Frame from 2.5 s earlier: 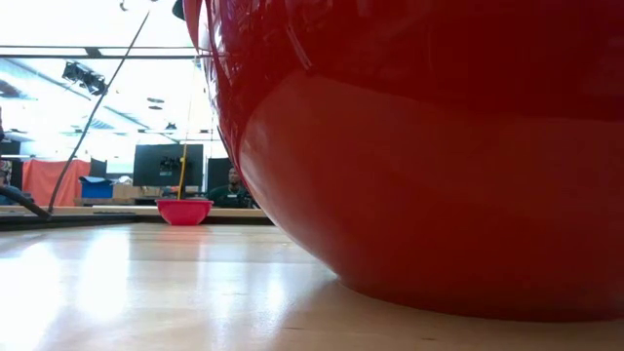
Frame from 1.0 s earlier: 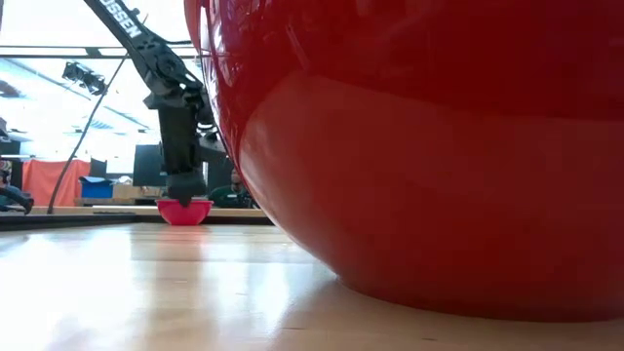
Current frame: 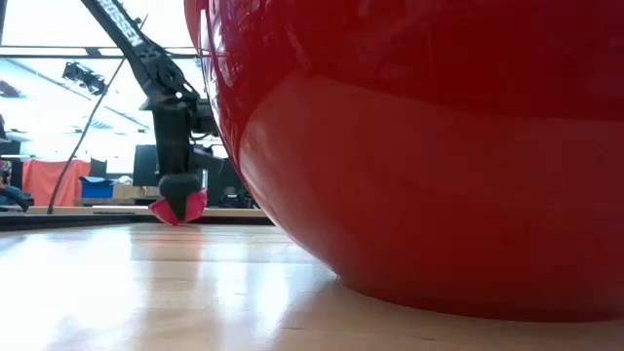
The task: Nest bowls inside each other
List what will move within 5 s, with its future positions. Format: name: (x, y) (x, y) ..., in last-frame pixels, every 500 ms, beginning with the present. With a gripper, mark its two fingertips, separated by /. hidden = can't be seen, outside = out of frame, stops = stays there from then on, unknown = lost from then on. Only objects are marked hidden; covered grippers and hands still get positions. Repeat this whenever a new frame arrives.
large red bowl: (445, 142) (445, 142) (445, 142) (445, 142) (445, 142) (442, 142) (427, 142) stops
black robot gripper: (180, 220)/(183, 214) outside outside outside outside outside outside outside outside outside (201, 92)/(197, 93)

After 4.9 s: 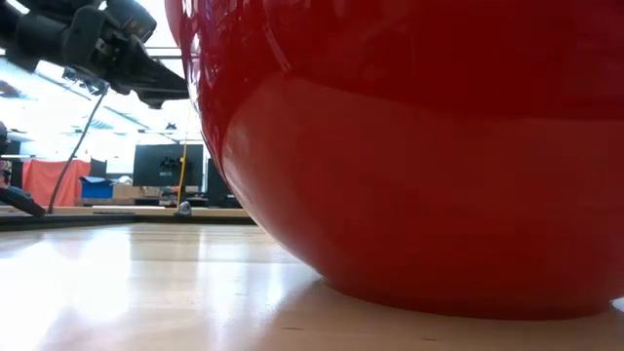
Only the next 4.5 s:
black robot gripper: (202, 92)/(198, 94) (197, 93)/(193, 92) (192, 95)/(187, 91) (186, 106)/(179, 100) (178, 110)/(170, 101) stops

